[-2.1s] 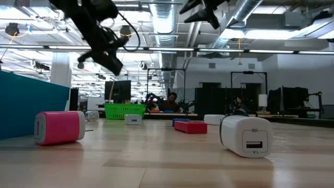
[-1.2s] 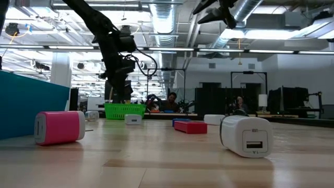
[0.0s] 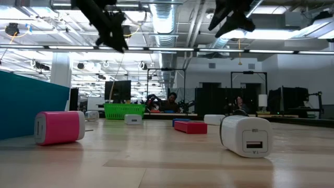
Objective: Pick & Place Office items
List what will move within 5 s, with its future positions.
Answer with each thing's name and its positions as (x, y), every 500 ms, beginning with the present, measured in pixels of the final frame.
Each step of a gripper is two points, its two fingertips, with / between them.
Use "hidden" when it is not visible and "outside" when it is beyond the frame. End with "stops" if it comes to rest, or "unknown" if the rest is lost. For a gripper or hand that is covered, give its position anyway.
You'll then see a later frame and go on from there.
small blue box: (181, 123) (181, 123) (181, 123) (183, 123) (186, 123) (189, 123) (192, 123) (195, 123) (183, 102) (170, 81) hidden
robot's left gripper: (124, 52)/(128, 49) (120, 31)/(123, 25) (120, 29)/(123, 23) (120, 28)/(123, 22) (121, 27)/(123, 21) (121, 26)/(124, 19) (122, 25)/(125, 18) (123, 24)/(125, 17) (122, 24)/(124, 17) (111, 24)/(109, 17) outside
robot's right gripper: (210, 30)/(216, 36) (187, 70)/(203, 80) (176, 99)/(194, 105) (177, 117)/(196, 119) (184, 119)/(202, 119) (181, 114)/(200, 115) (184, 118)/(202, 119) (188, 123)/(204, 123) (186, 122)/(196, 123) (167, 33)/(174, 45) outside

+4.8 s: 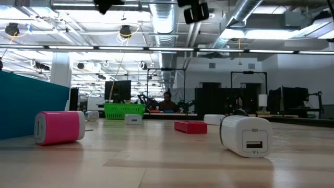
small blue box: hidden (15, 135) (11, 135) (8, 135) (5, 136) stops
robot's left gripper: (124, 2)/outside (133, 2)/outside (112, 9)/outside (102, 6)/outside outside outside outside (6, 58)/outside (9, 86)/outside (21, 93)/outside (3, 120)/outside
robot's right gripper: outside outside (191, 29)/(195, 35) (202, 32)/(212, 44) (219, 34)/(229, 46) (249, 13)/(253, 27) outside/(270, 10) outside/(278, 3) outside/(277, 2) stops

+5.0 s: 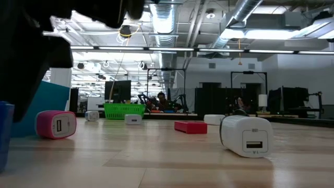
small blue box: (4, 136) (17, 101) (29, 65) (42, 30) (69, 53) (97, 76) (124, 99) (129, 100) hidden hidden hidden
robot's left gripper: (3, 120)/outside (1, 125)/outside (5, 135)/outside (89, 37)/(89, 28) (138, 50)/(140, 49) (126, 72)/(128, 71) (129, 97)/(131, 96) (134, 96)/(137, 96) (144, 77)/(151, 71) (165, 37)/(162, 28) (175, 79)/(157, 78)
robot's right gripper: outside/(277, 1) outside/(277, 1) outside/(276, 1) outside/(276, 0) outside outside/(263, 3) outside/(247, 13) (231, 0)/(247, 14) outside/(251, 12) outside/(255, 7) outside

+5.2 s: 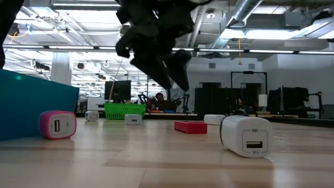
small red box: (190, 127) (190, 127) (190, 127) (187, 127) (184, 109) (166, 77) (140, 69) hidden hidden hidden hidden
robot's left gripper: (186, 89)/(169, 88) (200, 109)/(180, 112) (201, 122)/(181, 126) (194, 128)/(182, 130) (188, 121)/(183, 119) (162, 76)/(165, 74) (132, 78)/(136, 77) (125, 96)/(130, 96) (125, 96)/(130, 95) (132, 85)/(136, 83) (107, 74)/(113, 71)

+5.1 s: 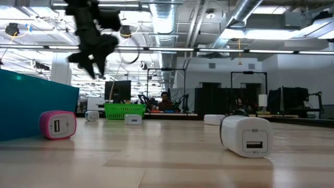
light blue and white USB charger: (92, 116) (92, 116) (92, 116) (92, 116) (92, 116) (96, 116) (103, 116) (105, 116) stops
robot's left gripper: (95, 79)/(103, 76) (89, 96)/(96, 94) (85, 103)/(72, 105) (97, 111)/(78, 115) (94, 118)/(78, 121) (83, 120)/(82, 120) (102, 111)/(99, 112) (105, 108)/(95, 109) (111, 115)/(104, 116) (110, 121)/(105, 122) (109, 121)/(107, 122)

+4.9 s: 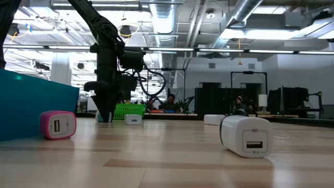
light blue and white USB charger: (104, 116) (107, 102) (98, 73) (78, 54) hidden hidden hidden hidden hidden hidden hidden
robot's left gripper: (109, 121)/(106, 122) (115, 107)/(113, 106) (106, 76)/(105, 73) (82, 60)/(79, 53) (19, 36)/(10, 22) outside (40, 98)/(28, 95) (40, 108)/(27, 105) (44, 107)/(29, 103) (55, 91)/(43, 85) (60, 39)/(37, 17)

